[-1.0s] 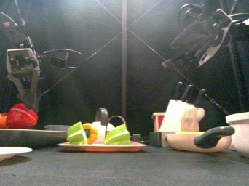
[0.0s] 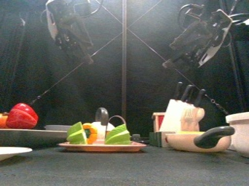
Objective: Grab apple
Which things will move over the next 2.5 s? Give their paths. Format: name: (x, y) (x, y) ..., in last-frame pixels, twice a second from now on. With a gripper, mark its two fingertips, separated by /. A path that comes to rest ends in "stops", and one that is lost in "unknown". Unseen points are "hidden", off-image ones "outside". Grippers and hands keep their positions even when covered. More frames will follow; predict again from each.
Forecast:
left gripper: (91, 63)/(91, 47) (84, 65)/(86, 56) (75, 77)/(77, 74) (46, 94)/(48, 92) (29, 109)/(32, 106) (26, 115)/(28, 111)

